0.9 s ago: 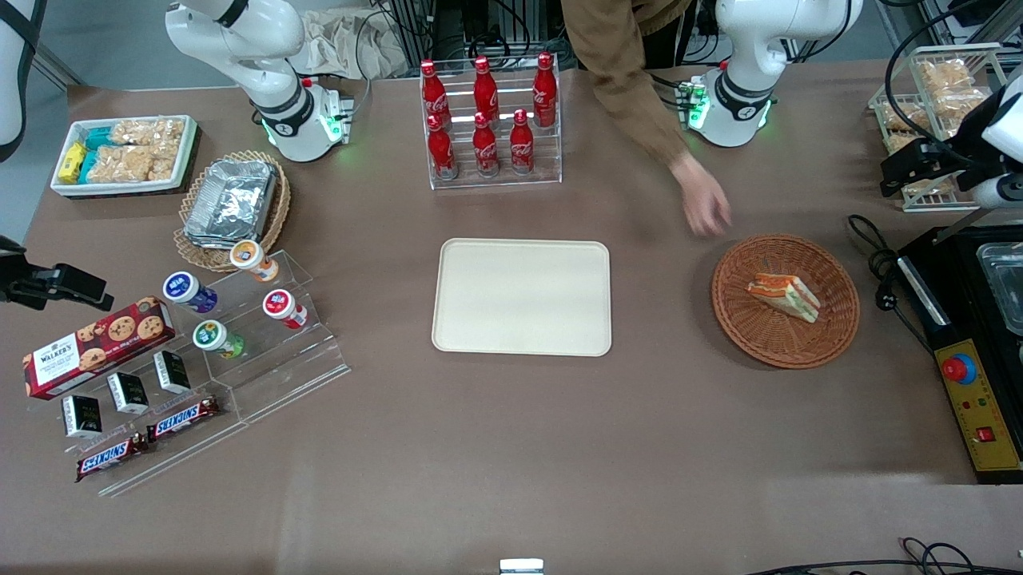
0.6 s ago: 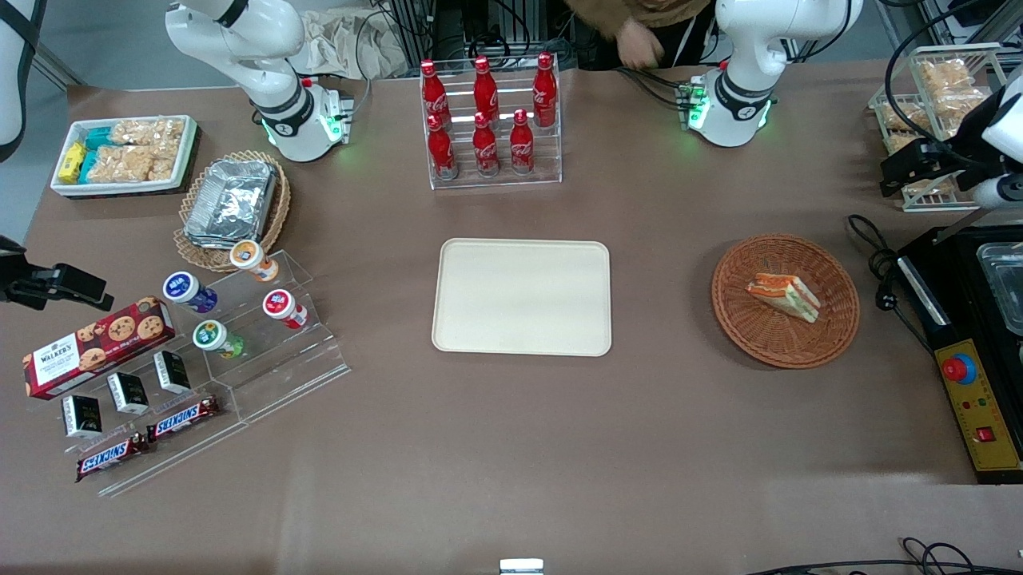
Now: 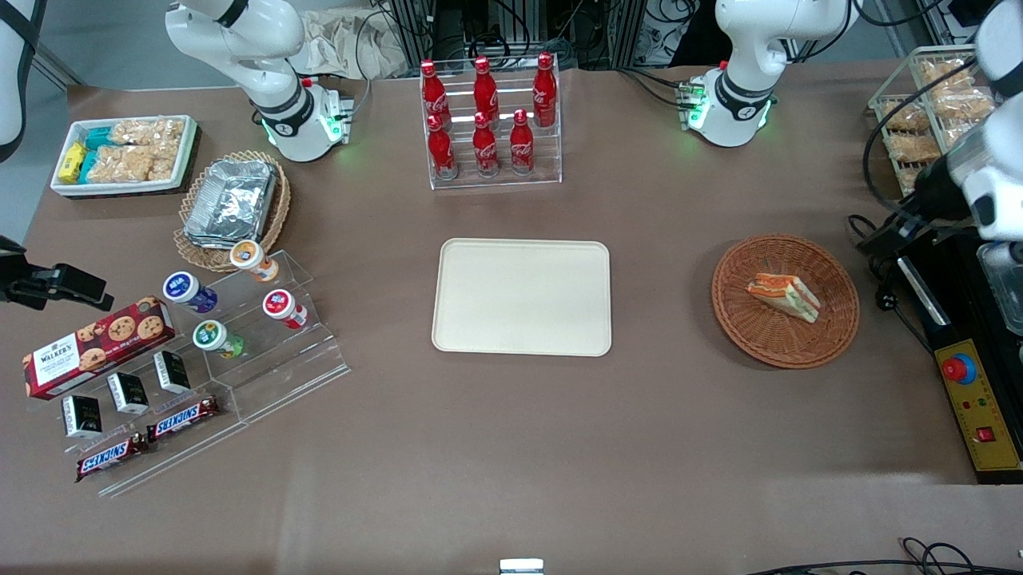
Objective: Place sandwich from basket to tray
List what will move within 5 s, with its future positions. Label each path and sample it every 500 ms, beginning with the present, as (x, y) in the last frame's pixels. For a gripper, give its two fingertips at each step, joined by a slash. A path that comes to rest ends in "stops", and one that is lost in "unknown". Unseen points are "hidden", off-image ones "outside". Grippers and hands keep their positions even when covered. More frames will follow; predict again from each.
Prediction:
wrapped triangular sandwich: (783, 295) (783, 295) (783, 295) (783, 296) (785, 302) (773, 285) (758, 263) (697, 255) (607, 284) (582, 299) (582, 302)
gripper: (864, 251)/(902, 212) (816, 293)/(837, 254) (799, 306)/(814, 269) (781, 318)/(794, 283) (781, 314)/(787, 298) (810, 296)/(814, 288) (808, 254)/(817, 247) (679, 231)/(691, 228) (574, 264)/(584, 264) (572, 272)/(581, 273) (570, 277)/(581, 279)

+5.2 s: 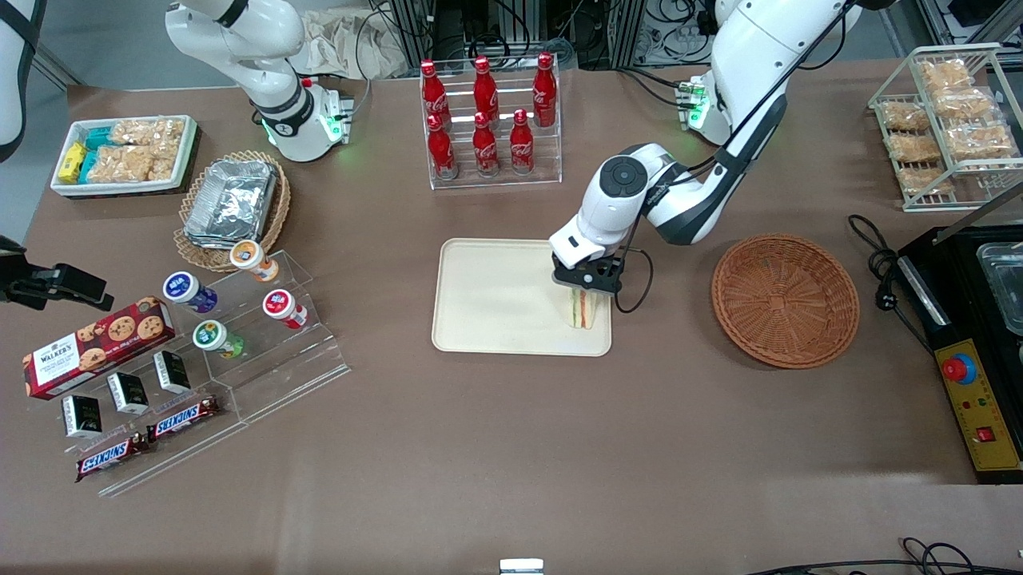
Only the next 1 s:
gripper: (565, 276)/(588, 282) (566, 285)/(610, 287) (622, 279)/(678, 269)

